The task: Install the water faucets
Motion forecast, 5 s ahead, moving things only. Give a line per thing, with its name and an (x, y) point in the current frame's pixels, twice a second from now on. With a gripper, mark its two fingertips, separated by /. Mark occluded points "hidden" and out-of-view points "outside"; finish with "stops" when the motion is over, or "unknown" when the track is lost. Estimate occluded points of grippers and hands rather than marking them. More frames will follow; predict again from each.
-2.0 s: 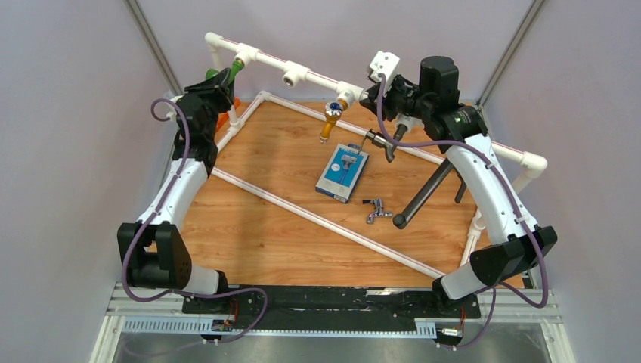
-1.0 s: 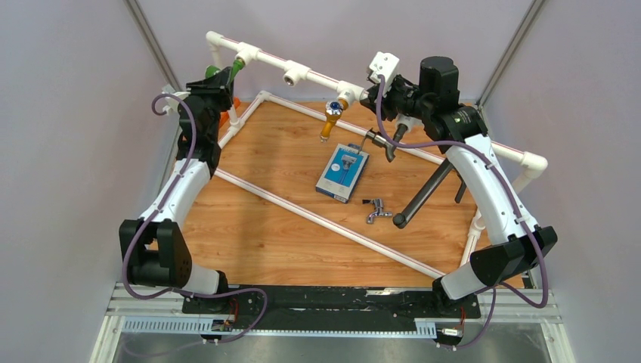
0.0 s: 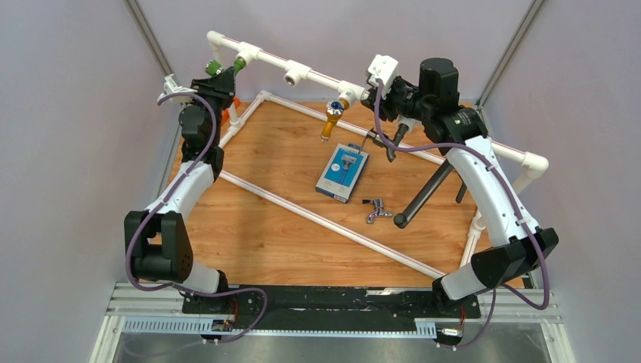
green faucet: (226, 71) (227, 69) (228, 68) (227, 69) (242, 104) (279, 165) (284, 191) (279, 189) (277, 176) stops
white pipe frame with mounted faucets: (364, 143) (364, 143) (363, 143) (362, 145) (356, 150) (348, 156) (348, 156) (348, 156) (351, 155) (361, 153) (365, 151)
robot's left gripper: (233, 72)/(235, 69) (234, 71)/(238, 69) (237, 65)/(243, 65) (237, 68)/(243, 69) (252, 113)/(257, 113) (287, 177)/(292, 177) (285, 199)/(297, 197) (284, 198)/(300, 201) (354, 200)/(368, 207) (366, 215)/(380, 223) (372, 213)/(383, 220)
robot's right gripper: (362, 102)/(366, 94) (362, 102)/(367, 93) (362, 103)/(366, 94) (360, 105)/(365, 96) (354, 109)/(358, 101) (347, 119)/(369, 87) (385, 123)/(420, 90) (401, 155)/(436, 127) (412, 151)/(451, 127) (420, 151)/(460, 128) (419, 152)/(459, 129)

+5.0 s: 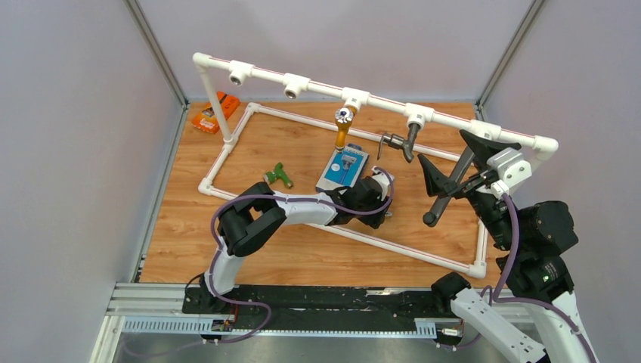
chrome faucet: (377, 210) hidden hidden (298, 199) (280, 207) (280, 210) (281, 211) (282, 211) (287, 209) (294, 193) (298, 182)
robot's left gripper: (372, 213)/(384, 221) (374, 218)/(374, 218) (342, 215)/(342, 215) (289, 196)/(289, 196) (277, 204)/(277, 204) (281, 209)/(281, 209) (282, 213)/(282, 213) (287, 215)/(287, 215) (289, 213)/(289, 214) (273, 189)/(291, 193) (297, 190)/(304, 188)
robot's right gripper: (419, 152)/(459, 129) (423, 151)/(463, 130) (407, 147)/(441, 119) (337, 176)/(349, 143) (302, 224)/(304, 193) (299, 220)/(300, 193) (300, 208)/(304, 182) (301, 216)/(303, 190) (301, 213)/(301, 207) (308, 194)/(310, 188) (307, 194)/(308, 188)

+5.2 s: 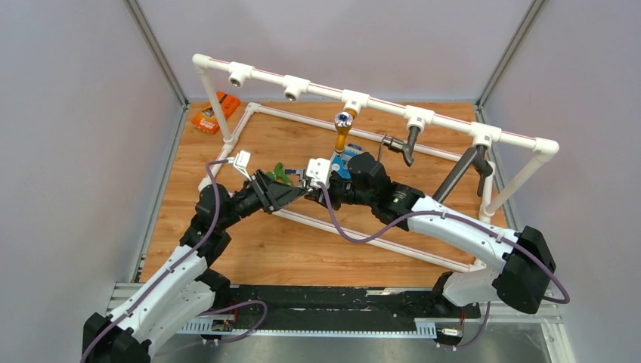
chrome faucet: (298, 181) (295, 180) (263, 176) (260, 171) (262, 151) (257, 124) (251, 108) (247, 96) (253, 97) stops
white pipe frame with mounted faucets: (365, 152) (365, 152) (365, 151) (365, 151) (364, 152) (358, 151) (351, 149) stops
robot's left gripper: (301, 191)/(305, 189) (294, 189)/(295, 188) (266, 186)/(267, 184) (263, 181)/(264, 178) (267, 159)/(269, 156) (259, 133)/(260, 129) (247, 111)/(247, 107) (259, 101)/(259, 97) (260, 102)/(261, 97) stops
robot's right gripper: (306, 194)/(308, 188) (303, 199)/(308, 181) (308, 168)/(318, 132) (367, 96)/(394, 68) (373, 115)/(387, 96) (354, 107)/(359, 100) (350, 101)/(359, 94) (353, 91)/(360, 88) (352, 93)/(354, 91) (349, 94)/(349, 94) (343, 108)/(350, 99)

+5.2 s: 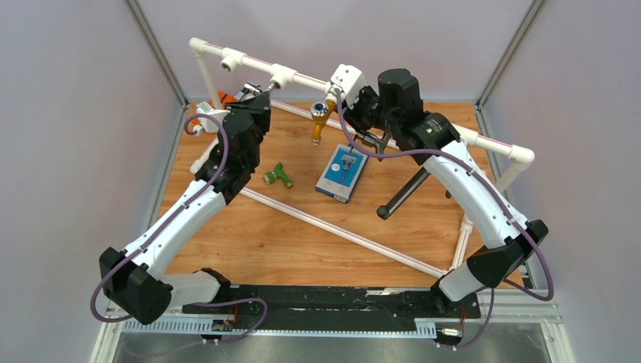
robot's left gripper: (266, 98)/(266, 93) (270, 96)/(271, 92) (274, 96)/(274, 91) (275, 95)/(276, 91) (277, 95)/(279, 90) (283, 99)/(284, 95) (281, 99)/(281, 94) (293, 104)/(295, 99) (282, 108)/(285, 104) (283, 111)/(286, 107) (287, 111)/(288, 106)
robot's right gripper: (345, 111)/(353, 99) (349, 115)/(358, 99) (356, 106)/(357, 105) (354, 106)/(354, 106) (353, 109)/(353, 108) (351, 109)/(352, 108) stops

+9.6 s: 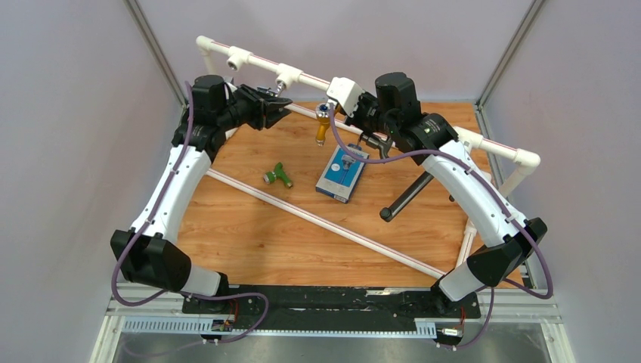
robot's left gripper: (291, 108)/(291, 102) (288, 109)/(290, 103) (284, 109)/(288, 105) (281, 110)/(286, 108) (272, 106)/(278, 107) (269, 103)/(276, 105) (267, 99)/(273, 102) (269, 102)/(275, 103) (285, 111)/(289, 107) (292, 105)/(293, 99) (297, 102)/(296, 96)

